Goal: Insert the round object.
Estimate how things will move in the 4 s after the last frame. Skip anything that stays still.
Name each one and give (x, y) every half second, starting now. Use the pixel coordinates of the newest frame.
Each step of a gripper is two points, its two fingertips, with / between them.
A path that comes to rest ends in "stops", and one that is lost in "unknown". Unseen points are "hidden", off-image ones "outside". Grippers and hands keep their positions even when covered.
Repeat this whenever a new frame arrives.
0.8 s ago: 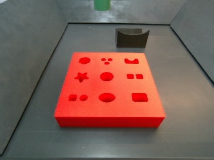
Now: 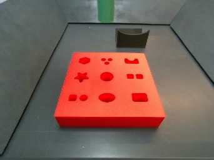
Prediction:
green cylinder: (106, 11) (115, 17) (112, 23) (112, 35) (110, 51) (107, 57) (108, 60) (108, 64) (109, 70)
gripper: outside outside (121, 8)/(101, 10) (122, 29)/(103, 32) (117, 46)/(100, 47) (114, 53)/(97, 54) (114, 56)/(98, 56) (115, 58)/(100, 59) (116, 63)/(102, 64)

